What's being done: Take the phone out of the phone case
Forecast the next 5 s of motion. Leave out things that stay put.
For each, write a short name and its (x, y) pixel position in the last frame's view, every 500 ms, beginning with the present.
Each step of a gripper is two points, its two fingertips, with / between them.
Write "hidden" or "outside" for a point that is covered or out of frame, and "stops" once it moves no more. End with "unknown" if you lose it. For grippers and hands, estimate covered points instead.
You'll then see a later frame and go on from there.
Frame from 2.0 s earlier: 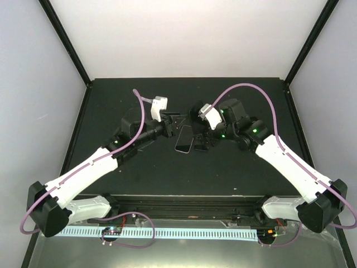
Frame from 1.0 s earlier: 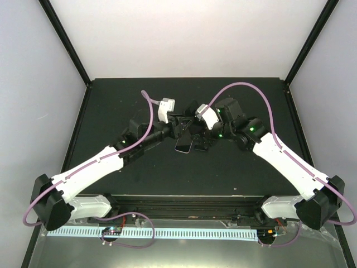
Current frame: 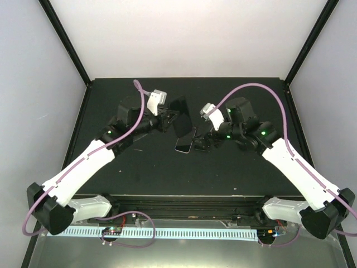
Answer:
black phone: (181, 117) (179, 135) (186, 147) (188, 150) (189, 152) (189, 153) (189, 154) stops
black phone case: (181, 117) (179, 135) (186, 147) (188, 150) (189, 152) (189, 153) (189, 154) stops
left gripper: (179, 113)/(177, 112) (176, 133)/(174, 131) (183, 143)/(181, 141) (185, 145)/(182, 142) (186, 146)/(183, 143) (186, 147)/(184, 145) (186, 148)/(184, 145) (187, 149)/(185, 146) stops
right gripper: (194, 139)/(195, 147) (205, 147)/(210, 131) (205, 162)/(205, 149) (201, 168)/(202, 157) (199, 170)/(201, 161) (200, 170)/(201, 161) (199, 172)/(200, 163) (198, 173)/(199, 165) (199, 174)/(199, 167) (199, 173)/(199, 167) (200, 171)/(199, 166)

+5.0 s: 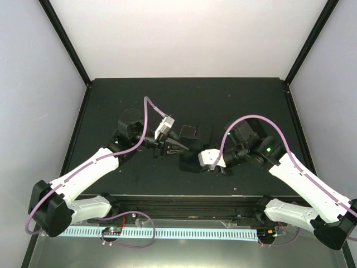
black phone: (190, 155) (191, 152) (191, 145) (190, 138) (188, 135) (185, 132) (184, 127) (198, 120) (215, 132) (223, 139) (224, 142)
black phone case: (190, 155) (191, 152) (191, 145) (190, 138) (188, 135) (185, 132) (184, 127) (198, 120) (215, 132) (223, 139) (224, 142)
left gripper: (189, 150)/(187, 147) (190, 147)/(187, 145) (189, 140)/(187, 139) (188, 134)/(185, 132) (185, 131)/(183, 129) (182, 127)/(180, 126) (179, 124)/(177, 122) (184, 133)/(182, 123) (203, 145)/(200, 140) (218, 151)/(215, 147) (227, 151)/(223, 147)
right gripper: (200, 171)/(199, 166) (200, 165)/(199, 161) (200, 155)/(199, 152) (200, 147)/(199, 143) (199, 144)/(198, 140) (197, 140)/(197, 135) (197, 135)/(196, 130) (207, 131)/(207, 126) (222, 140)/(223, 136) (229, 144)/(229, 140) (230, 145)/(229, 141)

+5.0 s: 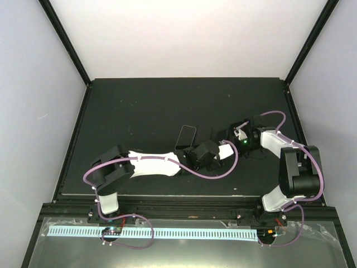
black phone: (224, 142) (223, 142) (222, 141) (221, 140) (221, 139) (222, 138) (222, 138) (222, 138) (220, 135) (203, 128) (168, 136)
black phone case: (224, 142) (223, 142) (222, 141) (221, 140) (222, 139) (222, 138) (223, 138) (224, 138) (223, 136) (225, 133) (225, 131)
left gripper: (226, 151)/(223, 147) (228, 150)/(224, 146) (228, 149)/(224, 146) (227, 149)/(223, 146) (226, 147)/(222, 144) (224, 144)/(221, 142) (224, 142)/(220, 139) (222, 140)/(219, 138) (219, 137)/(216, 134) (202, 130)/(199, 128) (171, 137)/(169, 134)
right gripper: (230, 145)/(229, 141) (230, 145)/(229, 141) (229, 144)/(229, 140) (229, 143)/(228, 139) (228, 141)/(228, 137) (229, 141)/(228, 137) (229, 141)/(229, 137) (229, 141)/(229, 137) (228, 141)/(228, 137) (231, 140)/(231, 135) (232, 139)/(232, 134)

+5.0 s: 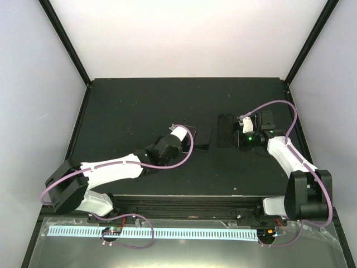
black phone case: (225, 131) (225, 131) (225, 131) (225, 131) (226, 128) (227, 118) (225, 126) (225, 136) (225, 141) stops
left gripper: (169, 137)/(166, 135) (167, 140)/(164, 138) (167, 140)/(164, 139) (169, 141)/(164, 139) (170, 139)/(162, 133) (167, 134)/(162, 128) (159, 140)/(157, 134) (159, 139)/(156, 134) (159, 139)/(157, 133) (158, 139)/(156, 133) (152, 131)/(141, 127)
right gripper: (232, 138)/(232, 134) (231, 138)/(231, 134) (231, 138)/(231, 134) (232, 138)/(232, 134) (233, 136)/(233, 131) (235, 127)/(235, 123) (233, 130)/(232, 126) (232, 136)/(231, 131) (233, 139)/(230, 132) (236, 134)/(234, 126) (241, 118)/(244, 116)

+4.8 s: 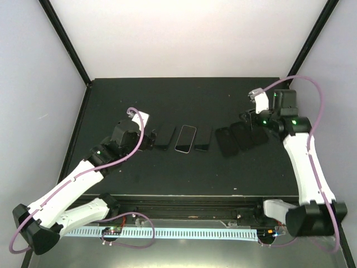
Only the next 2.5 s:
left gripper: (156, 134)/(150, 131) (146, 124)/(122, 118) (137, 118)/(111, 118) stops
right gripper: (242, 119)/(240, 114) (240, 115)/(254, 119) (253, 104)/(277, 108) (254, 104)/(280, 107) stops

